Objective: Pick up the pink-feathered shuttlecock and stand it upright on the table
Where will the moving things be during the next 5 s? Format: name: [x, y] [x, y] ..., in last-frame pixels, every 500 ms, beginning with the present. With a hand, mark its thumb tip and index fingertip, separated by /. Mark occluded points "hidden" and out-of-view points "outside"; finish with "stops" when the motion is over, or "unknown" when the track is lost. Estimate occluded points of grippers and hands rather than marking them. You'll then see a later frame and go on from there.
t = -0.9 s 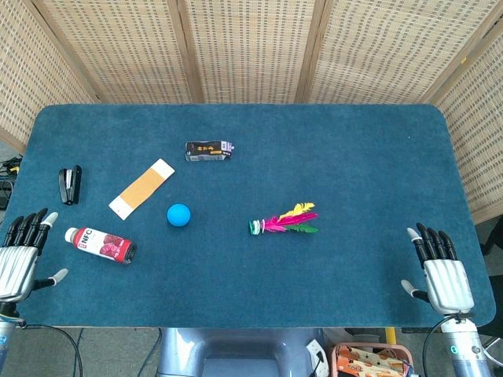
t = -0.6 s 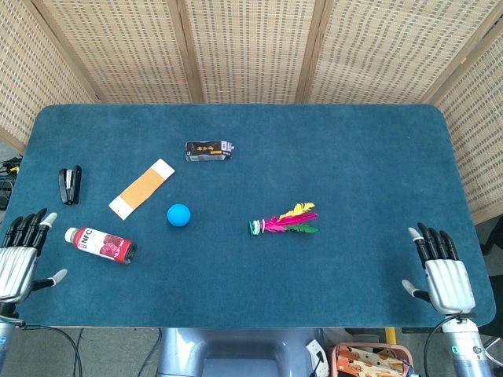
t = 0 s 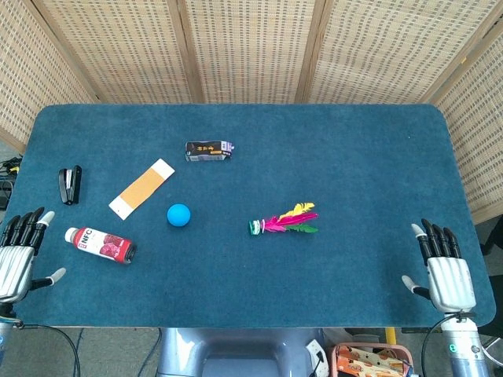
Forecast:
pink-feathered shuttlecock: [284, 222] [284, 222] [284, 222] [284, 222] [284, 222] [284, 222] [284, 222] [285, 222] [289, 218] [307, 210] [326, 208]
right robot hand: [403, 276]/[413, 225] [351, 243]/[349, 217] [322, 234]/[320, 215] [313, 229]/[310, 211] [310, 223]/[307, 208] [312, 220]/[309, 207] [311, 219]/[310, 210] [310, 219]/[308, 209] [313, 214]/[311, 206] [323, 202]/[320, 193] [336, 203]/[333, 194]

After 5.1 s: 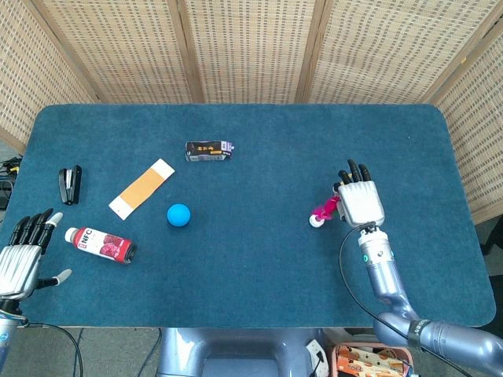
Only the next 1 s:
right robot hand: [339, 203]/[336, 194] [339, 204]/[336, 195] [369, 210]/[361, 160]

